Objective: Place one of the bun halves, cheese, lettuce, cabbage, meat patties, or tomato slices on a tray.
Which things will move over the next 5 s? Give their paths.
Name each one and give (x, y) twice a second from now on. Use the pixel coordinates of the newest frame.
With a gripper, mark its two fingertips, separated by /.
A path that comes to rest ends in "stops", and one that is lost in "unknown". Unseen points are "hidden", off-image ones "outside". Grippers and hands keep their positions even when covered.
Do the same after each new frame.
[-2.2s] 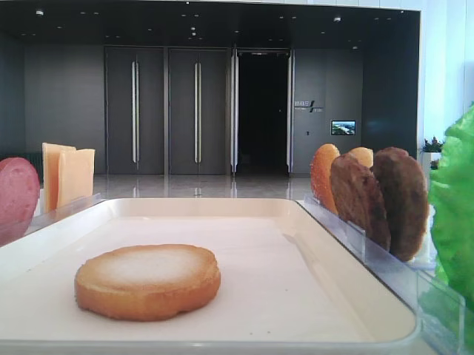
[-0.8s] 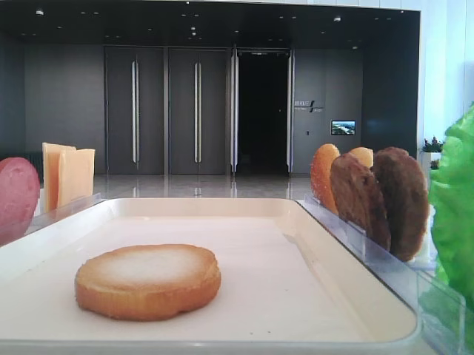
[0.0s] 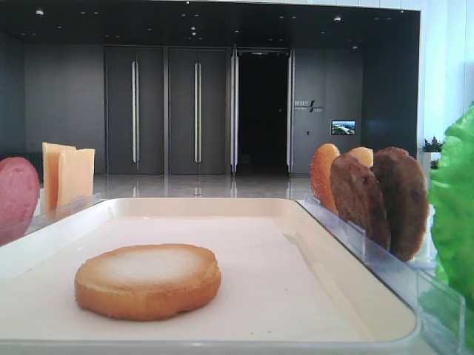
green lettuce leaf: (463, 207) (463, 207) (463, 207) (463, 207) (463, 207) (462, 207) (461, 205) (461, 181) (465, 104) (407, 54) (203, 35)

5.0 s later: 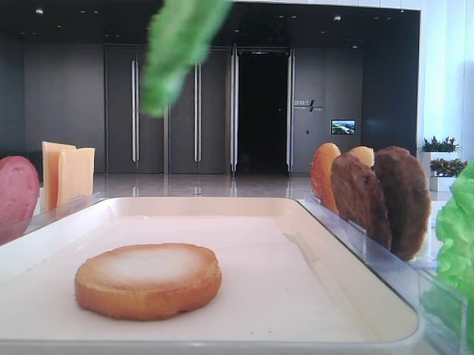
green lettuce leaf: (187, 33) (11, 4) (51, 94) (103, 187) (121, 208) (125, 215) (137, 237) (145, 255) (147, 265) stops
black robot gripper: outside outside outside (126, 116)/(136, 128) (148, 142)/(157, 152) (154, 151)/(163, 162) (167, 169)/(176, 180) (173, 177)/(204, 203) (217, 136)/(270, 172) outside outside

